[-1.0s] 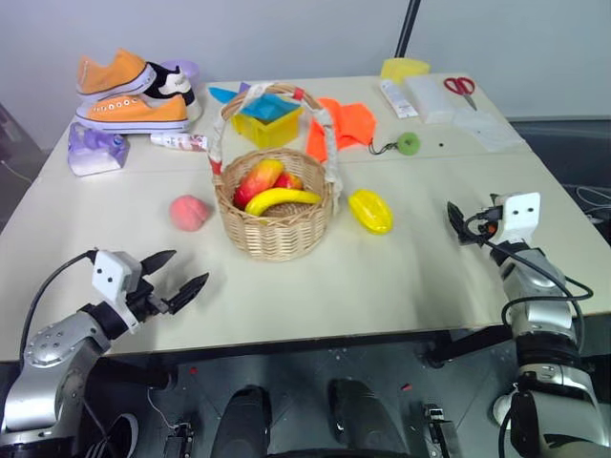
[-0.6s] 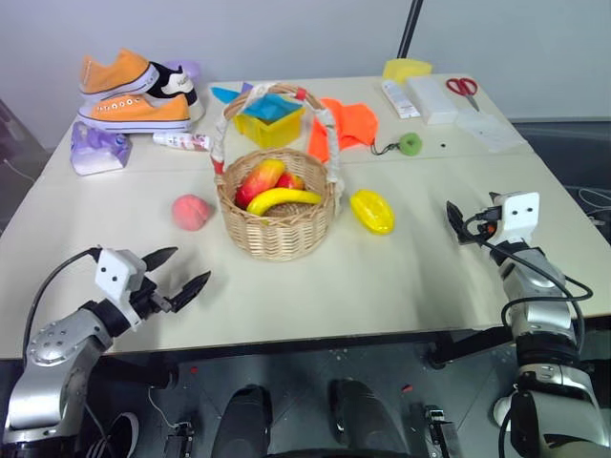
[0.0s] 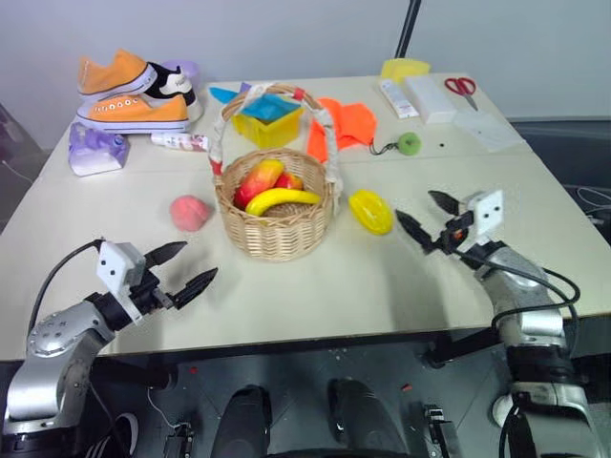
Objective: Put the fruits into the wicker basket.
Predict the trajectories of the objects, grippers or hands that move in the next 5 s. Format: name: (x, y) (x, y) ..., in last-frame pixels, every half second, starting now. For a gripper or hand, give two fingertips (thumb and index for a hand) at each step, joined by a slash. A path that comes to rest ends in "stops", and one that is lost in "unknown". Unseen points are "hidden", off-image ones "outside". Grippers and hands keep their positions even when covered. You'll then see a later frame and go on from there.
yellow starfruit: (371, 211) (371, 211) (371, 211) (371, 211) (374, 212) (357, 204) (305, 178) (284, 203) (290, 208) stops
left gripper: (187, 242)/(219, 267) (216, 237)/(243, 272) (217, 242)/(244, 276) (215, 244)/(243, 277) (215, 244)/(244, 276) (209, 238)/(239, 269) (194, 223)/(227, 252) (193, 232)/(228, 260) (150, 209)/(194, 225) (162, 208)/(202, 221) (174, 207)/(209, 217)
right gripper: (395, 210)/(428, 191) (375, 210)/(408, 187) (360, 216)/(388, 196) (353, 215)/(380, 195) (355, 216)/(382, 195) (341, 206)/(367, 184) (285, 184)/(314, 155) (246, 185)/(271, 150) (322, 233)/(343, 186) (324, 240)/(345, 193) (326, 246)/(348, 200)
human hand: outside (576, 170)/(579, 177) (592, 185)/(595, 194) outside outside (597, 183)/(599, 195) outside outside outside outside outside

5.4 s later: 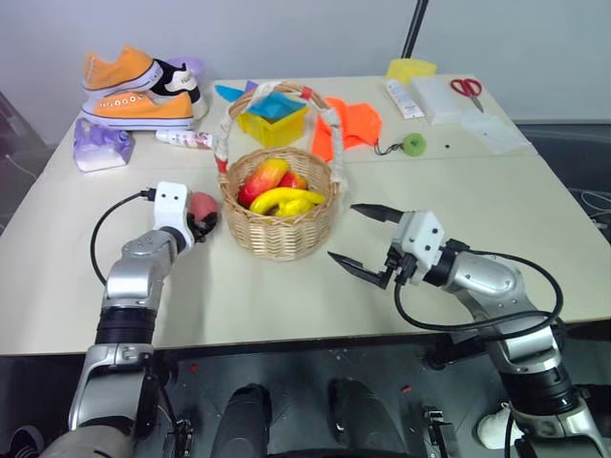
yellow starfruit: (290, 208) (290, 208) (290, 208) (290, 208) (290, 208) (296, 211) (338, 195) (478, 191) (518, 210) (513, 217) (509, 218)
pink peach: (199, 209) (229, 183) (271, 157) (251, 193) (246, 197) (249, 203) (295, 181) (442, 161) (489, 174) (499, 180) (501, 179)
wicker basket: (276, 194) (276, 194) (276, 194) (276, 194) (276, 194) (277, 197) (324, 178) (476, 172) (520, 192) (523, 202) (522, 202)
yellow banana: (282, 198) (282, 198) (282, 198) (282, 198) (282, 198) (287, 199) (333, 182) (481, 179) (523, 198) (521, 209) (518, 209)
red-yellow mango: (260, 182) (260, 182) (260, 182) (260, 182) (260, 182) (259, 183) (307, 163) (473, 152) (526, 173) (536, 191) (537, 194)
red apple: (288, 185) (288, 185) (288, 185) (288, 185) (288, 185) (288, 186) (332, 169) (495, 171) (544, 196) (550, 215) (548, 219)
left gripper: (183, 206)/(216, 214) (213, 180)/(250, 190) (254, 153)/(297, 168) (211, 190)/(247, 218) (160, 223)/(199, 250) (159, 219)/(198, 247) (187, 211)/(222, 241) (272, 185)/(295, 224) (303, 190)/(320, 232) (295, 197)/(313, 238) (276, 199)/(298, 235)
right gripper: (327, 252)/(349, 206) (328, 246)/(351, 201) (330, 239)/(354, 197) (332, 171)/(370, 145) (313, 158)/(350, 139) (321, 153)/(342, 147) (376, 137)/(391, 136) (541, 162)/(556, 156) (587, 186)/(601, 179) (560, 194)/(573, 194) (547, 201)/(593, 218)
human hand: outside outside (586, 191)/(591, 202) outside (590, 193)/(594, 205) (585, 191)/(590, 203) outside outside (591, 175)/(597, 182) outside outside

